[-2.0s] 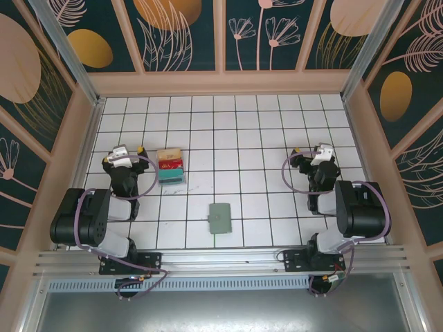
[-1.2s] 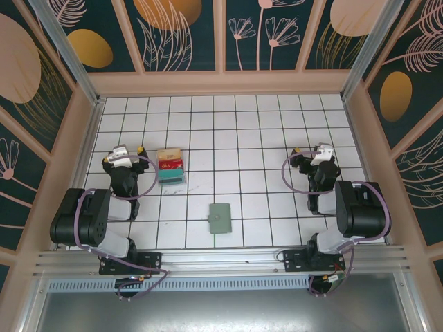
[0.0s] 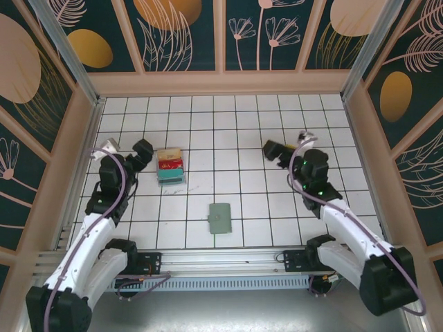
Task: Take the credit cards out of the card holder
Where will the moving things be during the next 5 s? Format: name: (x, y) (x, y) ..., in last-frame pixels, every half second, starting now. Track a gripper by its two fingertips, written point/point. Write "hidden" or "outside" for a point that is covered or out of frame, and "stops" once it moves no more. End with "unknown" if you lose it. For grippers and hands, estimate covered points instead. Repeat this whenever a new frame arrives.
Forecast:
green card holder: (220, 218) (220, 218) (220, 218) (220, 218) (220, 218) (220, 217) (219, 213) (220, 212) (221, 209) (223, 205) (230, 205)
robot's left gripper: (128, 156)/(144, 141) (170, 182)/(188, 173) (196, 203)/(217, 200) (211, 214)/(225, 214) (213, 216)/(225, 217) (218, 214)/(219, 214) (214, 209)/(215, 209) (215, 208)/(216, 208) (217, 207)/(217, 207) (211, 201)/(211, 201) (207, 202)/(220, 202)
robot's right gripper: (266, 141)/(285, 144) (232, 179)/(251, 173) (244, 191)/(264, 186) (250, 193)/(270, 189) (250, 193)/(270, 190) (249, 194)/(269, 191) (239, 200)/(256, 197) (228, 207)/(238, 205) (223, 210)/(226, 210) (228, 204)/(228, 204) (233, 207)/(233, 207)

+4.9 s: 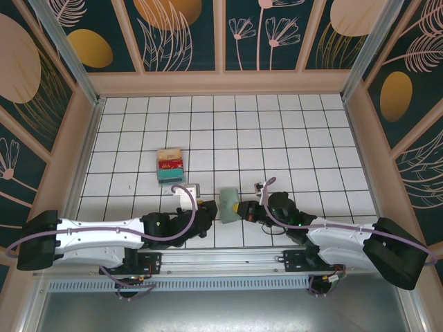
green card holder: (230, 205) (230, 205) (230, 206) (228, 207) (225, 207) stops
robot's left gripper: (204, 202)/(214, 202) (221, 203)/(232, 204) (222, 204)/(231, 205) (225, 203)/(225, 203) (207, 200)/(207, 200) (213, 198)/(214, 198) (216, 197)/(217, 197) (215, 195)/(216, 195) (204, 196)/(204, 196) (195, 196)/(212, 196) (205, 202)/(218, 202)
robot's right gripper: (233, 207)/(233, 207) (233, 206)/(233, 206) (234, 207)/(234, 207) (235, 206)/(235, 206) (233, 205)/(233, 205) (223, 207)/(232, 208) (219, 203)/(229, 203) (225, 205)/(235, 205) (240, 205)/(241, 205) stops

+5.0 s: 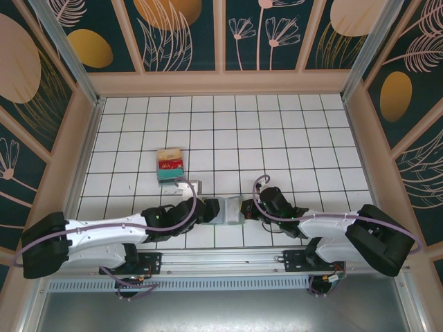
robot's left gripper: (205, 202)/(218, 201) (208, 210)/(221, 209) (210, 212)/(222, 211) (220, 212)/(233, 212) (228, 203)/(242, 204) (202, 206)/(220, 205) (205, 209)/(222, 208) (209, 211)/(225, 210) (214, 211)/(230, 211) (206, 207)/(224, 206) (208, 207)/(224, 207)

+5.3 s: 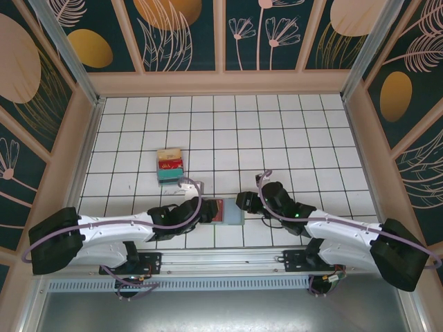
robot's left gripper: (208, 204)/(216, 203) (206, 209)/(207, 209) stops
robot's right gripper: (235, 197)/(241, 197) (227, 203)/(229, 203) (222, 208)/(225, 208) (219, 208)/(221, 209) (220, 208)/(222, 208) (221, 208)/(224, 208) (222, 208)/(226, 209) (221, 209)/(223, 209) (222, 209)/(222, 209) (228, 209)/(228, 209) (227, 207)/(227, 208)

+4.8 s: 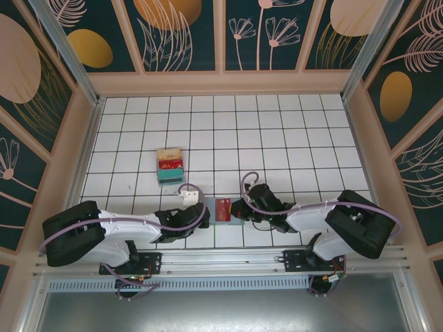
red credit card: (223, 210) (225, 208) (229, 206) (234, 204) (236, 200) (230, 193) (223, 190) (226, 190) (229, 190) (226, 189) (221, 187)
robot's left gripper: (207, 211)/(207, 211) (207, 211)/(207, 211) (207, 211)/(207, 211) (206, 211)/(207, 211) (199, 201)/(216, 200) (185, 195)/(205, 192) (190, 193)/(202, 191) (208, 185)/(217, 183) (214, 185)/(218, 185) stops
robot's right gripper: (229, 208)/(229, 208) (229, 206)/(229, 206) (233, 205)/(233, 205) (240, 204)/(240, 204) (241, 197)/(241, 197) (234, 188)/(234, 188) (227, 188)/(227, 188) (240, 186)/(240, 186) (239, 188)/(239, 188) (233, 186)/(233, 186) (229, 185)/(229, 185)

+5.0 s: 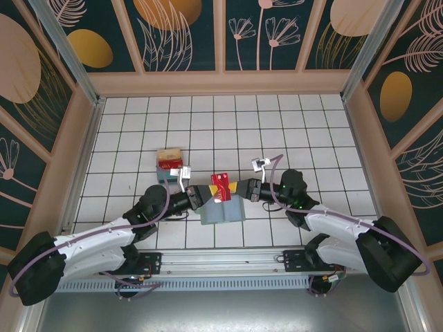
red credit card: (221, 187) (206, 179) (191, 171) (183, 167) (179, 166) (174, 165) (172, 165) (171, 165) (171, 165) (171, 165) hidden
robot's left gripper: (217, 187)/(217, 187) (210, 181)/(210, 181) (188, 172)/(189, 172) (185, 173)/(185, 173) (172, 169)/(172, 169) (168, 169)/(168, 170) (172, 167)/(172, 168) (172, 165)/(173, 166) (172, 165)/(172, 166) (171, 163)/(171, 167) (169, 152)/(170, 158)
robot's right gripper: (229, 185)/(229, 185) (231, 188)/(239, 182) (233, 193)/(247, 183) (237, 190)/(252, 180) stops

